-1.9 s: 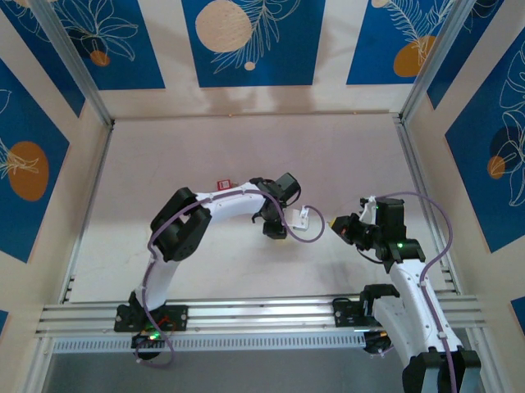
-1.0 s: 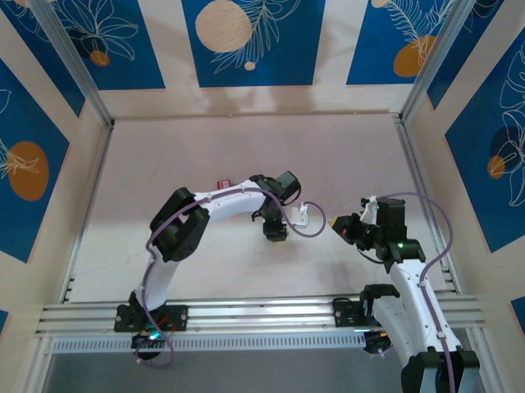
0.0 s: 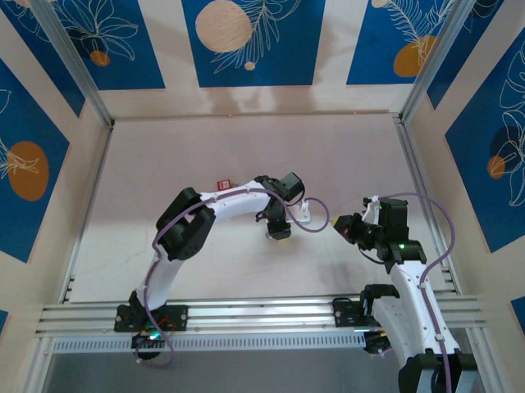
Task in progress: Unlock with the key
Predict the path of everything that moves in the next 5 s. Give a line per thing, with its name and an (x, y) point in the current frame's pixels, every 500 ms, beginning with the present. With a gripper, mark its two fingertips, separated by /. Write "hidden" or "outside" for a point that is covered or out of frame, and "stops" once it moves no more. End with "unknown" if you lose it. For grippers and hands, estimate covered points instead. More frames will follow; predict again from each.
small silver key: (331, 221) (331, 221) (327, 222) (306, 225) (295, 228) (291, 230) (290, 231) (289, 231) (289, 233) (289, 233) hidden
robot's right gripper: (334, 223)/(334, 223) (334, 223)/(335, 224) (330, 224)/(331, 224) (308, 226)/(308, 227) (297, 228)/(297, 228) (294, 232)/(294, 232) (294, 232)/(294, 232) (293, 231)/(293, 231) (293, 233)/(293, 233) stops

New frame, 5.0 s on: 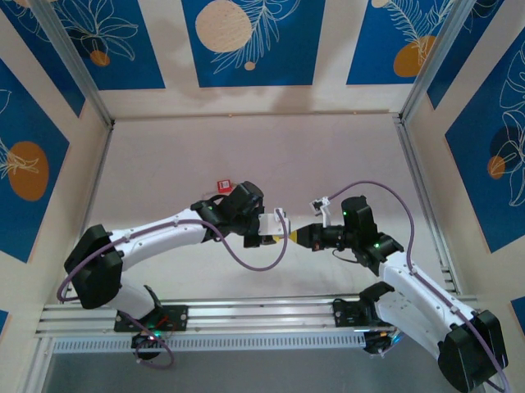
robot's left gripper: (278, 232)/(278, 238) (275, 235)/(275, 240) (272, 240)/(272, 245) (271, 241)/(271, 247) (271, 242)/(271, 247) (272, 237)/(272, 242) (273, 233)/(273, 238) (279, 233)/(279, 238) (279, 234)/(279, 239) (275, 238)/(275, 243) (277, 238)/(276, 243)
robot's right gripper: (290, 236)/(291, 236) (287, 238)/(288, 238) (284, 243)/(284, 242) (283, 243)/(283, 243) (282, 243)/(282, 243) (283, 238)/(284, 238) (285, 236)/(285, 235) (290, 238)/(291, 237) (290, 239)/(290, 239) (286, 241)/(287, 241) (285, 240)/(287, 239)

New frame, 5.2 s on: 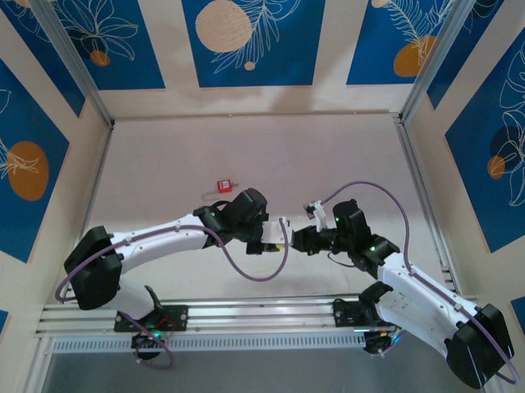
robot's left gripper: (283, 240)/(282, 245) (284, 239)/(283, 245) (287, 238)/(286, 244) (286, 236)/(286, 241) (284, 229)/(285, 234) (283, 229)/(284, 233) (283, 229)/(284, 234) (282, 231)/(283, 236) (281, 233)/(282, 237) (282, 232)/(282, 237) (276, 234)/(276, 239)
robot's right gripper: (286, 238)/(289, 236) (288, 236)/(293, 234) (291, 232)/(298, 230) (299, 221)/(308, 221) (302, 226)/(306, 228) (300, 228)/(303, 229) (298, 229)/(300, 229) (295, 230)/(295, 230) (290, 230)/(291, 230) (289, 229)/(292, 229) (300, 220)/(307, 222)

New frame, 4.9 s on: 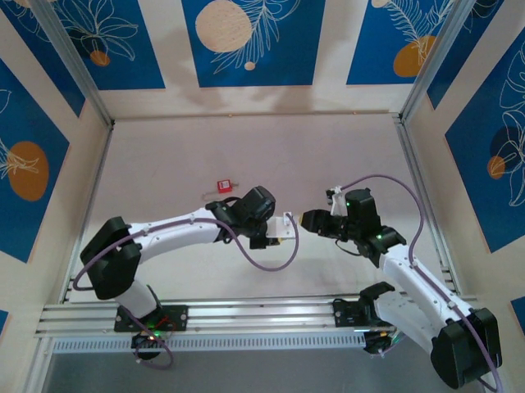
robot's left gripper: (280, 234)/(280, 238) (272, 232)/(271, 237) (273, 232)/(273, 237) (272, 235)/(271, 240) (271, 233)/(271, 238) (273, 231)/(273, 236) (273, 232)/(273, 237) (273, 232)/(273, 237) (272, 232)/(272, 237) (272, 230)/(272, 235) (272, 223)/(271, 227)
robot's right gripper: (300, 219)/(308, 221) (288, 232)/(292, 233) (284, 234)/(286, 234) (281, 237)/(281, 237) (292, 223)/(296, 224) (285, 228)/(289, 229) (281, 231)/(285, 232) (281, 230)/(283, 231) (281, 231)/(281, 231) (280, 230)/(280, 230) (279, 224)/(279, 224)

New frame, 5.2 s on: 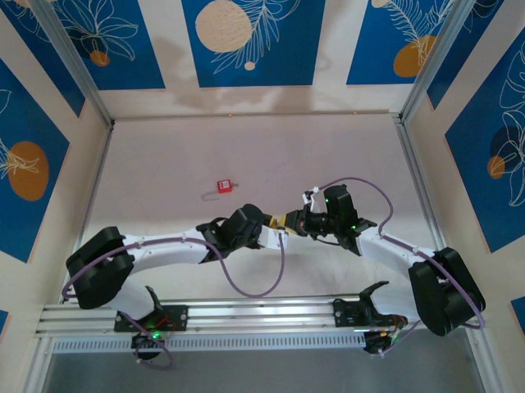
brass padlock: hidden hidden hidden hidden hidden hidden hidden hidden (268, 213) (264, 201) (259, 208)
robot's left gripper: (272, 221)/(272, 226) (281, 220)/(281, 225) (283, 225)/(283, 230) (282, 230)/(281, 235) (280, 231)/(279, 236) (279, 230)/(278, 234) (277, 231)/(277, 235) (279, 219)/(280, 238) (251, 206)/(258, 231) (200, 189)/(225, 205) (195, 190)/(221, 204)
robot's right gripper: (279, 223)/(280, 223) (291, 215)/(295, 219) (289, 226)/(295, 229) (284, 229)/(289, 231) (282, 230)/(284, 231) (280, 230)/(284, 231) (280, 230)/(281, 231) (280, 229)/(281, 229) (278, 211)/(279, 211) (273, 200)/(274, 200) (268, 205)/(269, 205)

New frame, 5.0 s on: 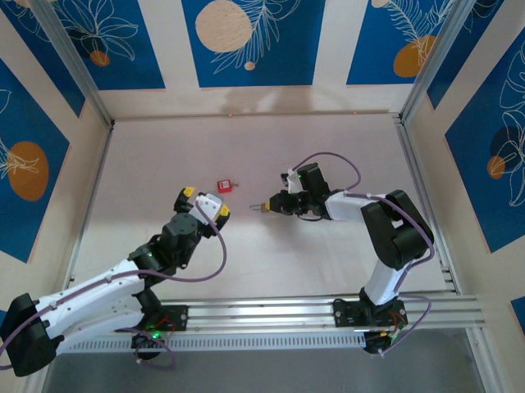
brass padlock: (259, 208) (259, 212) (260, 215) (266, 216) stops
robot's left gripper: (195, 190)/(221, 204) (194, 189)/(221, 203) (195, 190)/(222, 204) (195, 190)/(224, 206) (186, 178)/(219, 194) (185, 176)/(217, 192) (157, 190)/(189, 196) (156, 199)/(185, 203) (155, 183)/(184, 185) stops
robot's right gripper: (268, 205)/(269, 206) (267, 217)/(267, 217) (269, 216)/(271, 216) (278, 211)/(285, 214) (285, 181)/(307, 182) (295, 162)/(324, 157) (312, 177)/(340, 171) (312, 183)/(338, 174) (314, 191)/(338, 181) (322, 191)/(346, 182) (324, 198)/(348, 192)

